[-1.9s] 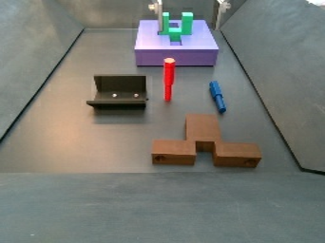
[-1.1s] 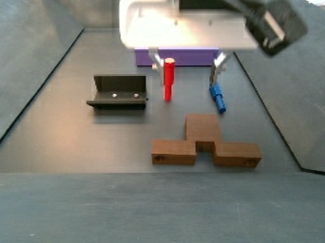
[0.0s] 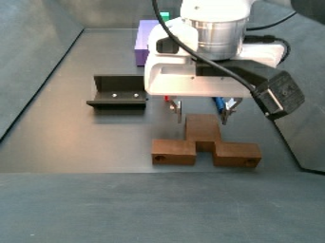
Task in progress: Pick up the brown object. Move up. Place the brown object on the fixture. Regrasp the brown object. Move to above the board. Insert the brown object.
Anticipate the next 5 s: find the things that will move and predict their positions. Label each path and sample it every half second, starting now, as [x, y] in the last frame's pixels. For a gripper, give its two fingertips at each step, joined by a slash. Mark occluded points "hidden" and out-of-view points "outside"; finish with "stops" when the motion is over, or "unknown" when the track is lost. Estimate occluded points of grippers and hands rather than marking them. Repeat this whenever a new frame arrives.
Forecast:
brown T-shaped block: [205, 143] [205, 143] [205, 143] [205, 142] [205, 140] [207, 143] [207, 135] [205, 120] [176, 108] [155, 98] [139, 89]
gripper: [178, 119]/[220, 121] [180, 124]/[221, 126] [181, 125]/[221, 127] [190, 125]/[208, 125] [190, 123]/[208, 124] [190, 125]/[209, 126] [191, 114]/[211, 115] [186, 100]/[207, 101] [166, 86]/[187, 88] [147, 75]/[168, 78] [132, 63]/[153, 66]

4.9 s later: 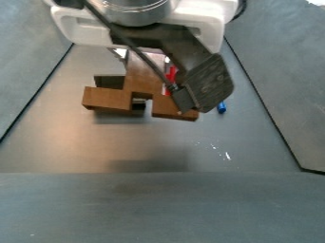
brown T-shaped block: [142, 91] [129, 83] [122, 80] [115, 77] [108, 74] [108, 78] [108, 82] [108, 84] [110, 85] stops
gripper: [135, 66]/[156, 68] [122, 54]/[142, 57] [114, 48]/[134, 51] [108, 40]/[127, 44] [103, 44]/[121, 47] [101, 53]/[118, 57] [103, 58]/[119, 60] [102, 60]/[119, 62] [92, 59]/[128, 63] [70, 26]/[111, 32] [63, 18]/[103, 22]

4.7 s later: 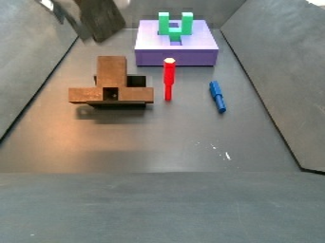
gripper: [61, 19]/[102, 25] [69, 20]/[109, 21] [79, 31]/[120, 29] [76, 31]/[117, 30] [77, 33]/[115, 34] [82, 34]/[121, 35] [91, 56]/[128, 54] [94, 58]/[130, 56] [91, 59]/[128, 60] [94, 63]/[130, 65] [96, 68]/[132, 69]

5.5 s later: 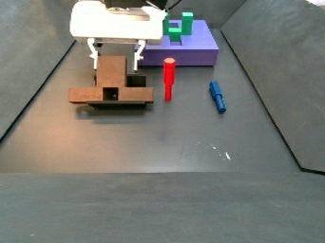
gripper: [97, 69]/[133, 70] [106, 69]/[122, 70] [103, 65]/[120, 66] [105, 65]/[122, 66] [97, 28]/[116, 29] outside outside outside outside outside outside

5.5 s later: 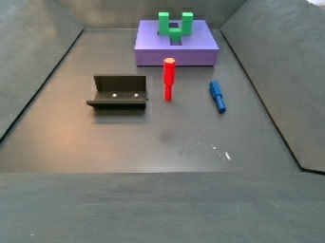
brown T-shaped block: hidden [179, 0] [172, 1] [173, 6] [176, 8] [177, 4] [177, 5] [177, 9] [177, 13] [177, 18] [177, 21]
gripper: outside outside outside outside outside outside outside outside outside outside/[178, 1] [177, 1]/[178, 5]

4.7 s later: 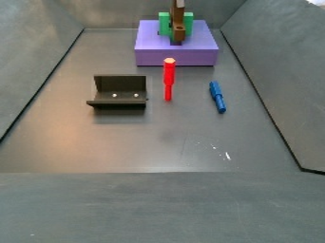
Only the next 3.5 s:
brown T-shaped block: [177, 20] [176, 22] [175, 24] [176, 25] [177, 25] [177, 25] [177, 27] [176, 29]
gripper: outside/[178, 3] [175, 1]/[176, 5] [174, 5]/[175, 9] [178, 6]/[178, 10] [180, 7]/[181, 11] [180, 6]/[180, 10] [180, 9]/[181, 12] [178, 11]/[178, 15]

